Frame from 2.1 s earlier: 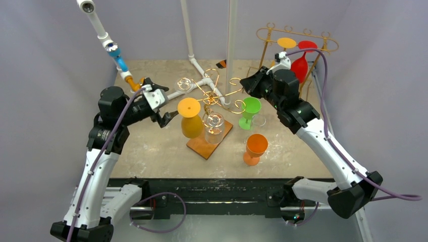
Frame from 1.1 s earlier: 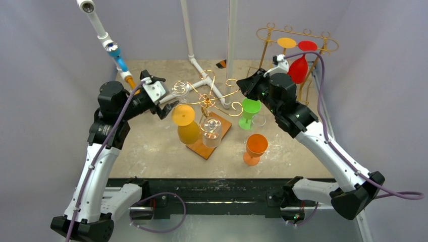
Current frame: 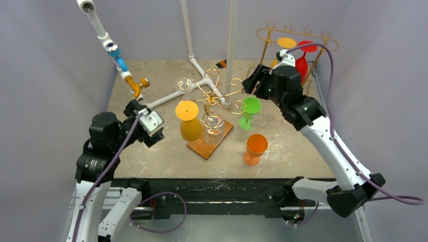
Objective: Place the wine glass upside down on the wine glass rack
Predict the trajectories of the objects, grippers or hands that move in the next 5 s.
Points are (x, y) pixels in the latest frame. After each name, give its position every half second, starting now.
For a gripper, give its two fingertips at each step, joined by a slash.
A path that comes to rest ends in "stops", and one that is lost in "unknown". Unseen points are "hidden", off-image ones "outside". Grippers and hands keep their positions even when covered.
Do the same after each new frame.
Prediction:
yellow wine glass: (190, 121) (190, 121) (190, 121) (190, 121) (190, 121) (190, 121) (191, 121) (189, 115) (187, 109) stops
clear wine glass: (213, 130) (213, 130) (213, 130) (213, 130) (213, 130) (213, 130) (213, 130) (210, 127) (207, 124) stops
clear wine glass: (187, 92) (187, 92) (187, 92) (187, 92) (187, 92) (187, 92) (187, 92) (190, 88) (193, 84) stops
robot's left gripper: (147, 106)/(163, 127) (163, 143)/(164, 153) (173, 167)/(167, 178) (188, 163)/(180, 171) (195, 151)/(189, 157) (197, 150)/(194, 153) (196, 150)/(194, 152) (196, 147)/(194, 148) (193, 139)/(191, 141) (185, 136)/(182, 138) (194, 152)/(190, 154)
robot's right gripper: (244, 82)/(257, 85) (240, 77)/(253, 79) (236, 77)/(249, 79) (236, 78)/(248, 80) (236, 79)/(245, 81) (237, 81)/(241, 82) (238, 82)/(241, 82) (240, 83)/(244, 84) (242, 84)/(247, 85) (241, 85)/(253, 88) (244, 78)/(257, 81)

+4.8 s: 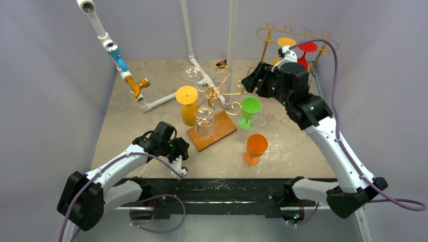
yellow wine glass: (189, 106) (188, 107) (188, 105) (187, 103) (189, 102) (188, 99) stops
clear wine glass: (205, 122) (205, 122) (204, 121) (202, 119) (202, 121) (199, 117) (197, 114) stops
robot's left gripper: (188, 146)/(185, 148) (205, 154)/(202, 157) (206, 151)/(204, 153) (202, 148)/(201, 150) (199, 146)/(198, 147) (197, 146)/(195, 148) (192, 143)/(190, 145) (187, 144)/(183, 148) (183, 136)/(179, 146) (189, 124)/(189, 136) (194, 106)/(196, 120)
robot's right gripper: (243, 80)/(256, 83) (240, 74)/(253, 76) (236, 75)/(247, 77) (237, 79)/(245, 81) (239, 83)/(246, 85) (236, 87)/(244, 88) (235, 88)/(244, 90) (233, 84)/(245, 88) (238, 79)/(250, 82) (247, 78)/(257, 80) (251, 81)/(252, 81)

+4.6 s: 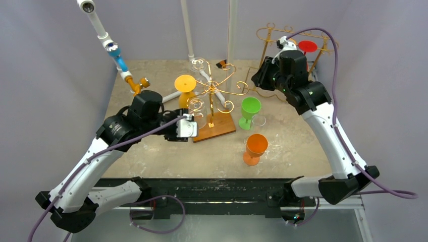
robot's left gripper: (191, 120)/(191, 133) (195, 102)/(198, 117) (189, 103)/(193, 118) (188, 103)/(192, 118) (189, 98)/(193, 113) (184, 94)/(189, 110) (187, 85)/(193, 101) (212, 70)/(218, 85) (213, 71)/(219, 85) (215, 74)/(220, 87) (222, 77)/(227, 89)
robot's right gripper: (253, 77)/(257, 78) (248, 82)/(249, 82) (243, 85)/(244, 85) (243, 85)/(244, 85) (246, 87)/(247, 87) (245, 69)/(246, 70) (238, 72)/(239, 72) (235, 73)/(236, 74) (235, 75)/(235, 75) (235, 77)/(236, 77) (238, 82)/(239, 82)

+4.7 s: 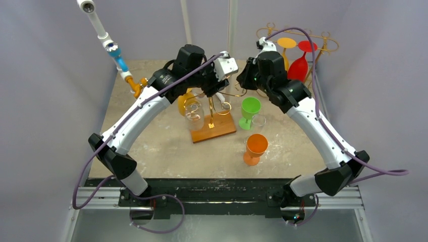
orange wine glass: (255, 148) (255, 148) (255, 148) (255, 148) (255, 148) (254, 149) (253, 136) (251, 121) (251, 122) (256, 123) (262, 126)
clear wine glass: (194, 114) (194, 115) (194, 115) (195, 115) (195, 115) (195, 115) (195, 115) (195, 117) (195, 123) stops
robot's left gripper: (219, 76)/(224, 88) (224, 77)/(228, 89) (223, 76)/(228, 90) (215, 58)/(224, 80) (187, 48)/(202, 76) (191, 58)/(203, 85) (191, 62)/(203, 89) (200, 65)/(210, 94) (202, 77)/(210, 103) (217, 81)/(223, 97) (219, 87)/(222, 95)
robot's right gripper: (237, 79)/(237, 79) (238, 83)/(240, 83) (242, 84)/(254, 87) (261, 100)/(274, 103) (264, 133)/(276, 135) (264, 146)/(268, 147) (265, 133)/(266, 133) (272, 107)/(272, 107) (268, 108)/(269, 108) (270, 112)/(270, 112) (275, 116)/(276, 116)

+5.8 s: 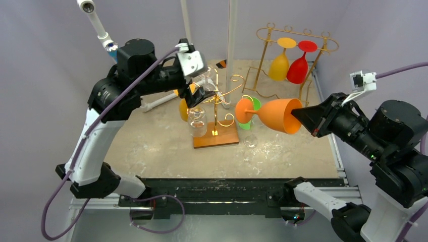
orange wine glass: (273, 114) (250, 80) (242, 80) (226, 92) (217, 102) (213, 108) (211, 105) (228, 101) (247, 121) (241, 124) (236, 124)
robot's left gripper: (205, 62)/(215, 92) (214, 83)/(221, 108) (218, 76)/(221, 82) (210, 62)/(211, 64) (195, 68)/(196, 69) (204, 70)/(204, 72) (201, 67)/(201, 69) (195, 53)/(203, 85) (189, 52)/(201, 85) (187, 52)/(200, 84) (188, 56)/(200, 87)
robot's right gripper: (293, 107)/(294, 107) (272, 75)/(272, 75) (264, 71)/(265, 71) (252, 99)/(265, 92) (248, 105)/(256, 93) (214, 107)/(220, 93) (200, 123)/(205, 108) (217, 119)/(224, 107) (234, 136)/(246, 127) (231, 137)/(243, 129) (226, 136)/(238, 128)

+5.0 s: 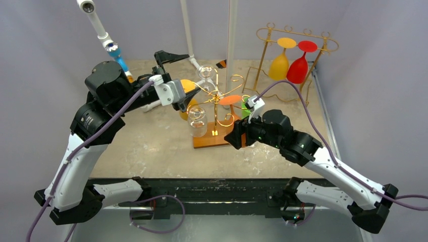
orange wine glass: (236, 124) (232, 123) (231, 126) (231, 126) (229, 129) (229, 131) (229, 132) stops
robot's right gripper: (226, 136)/(238, 128) (222, 136)/(234, 128) (222, 139)/(234, 130) (222, 138)/(234, 129) (220, 140)/(233, 130) (220, 143)/(233, 133) (220, 145)/(233, 134) (220, 145)/(232, 135) (215, 146)/(228, 135) (218, 148)/(230, 137) (219, 145)/(232, 134)

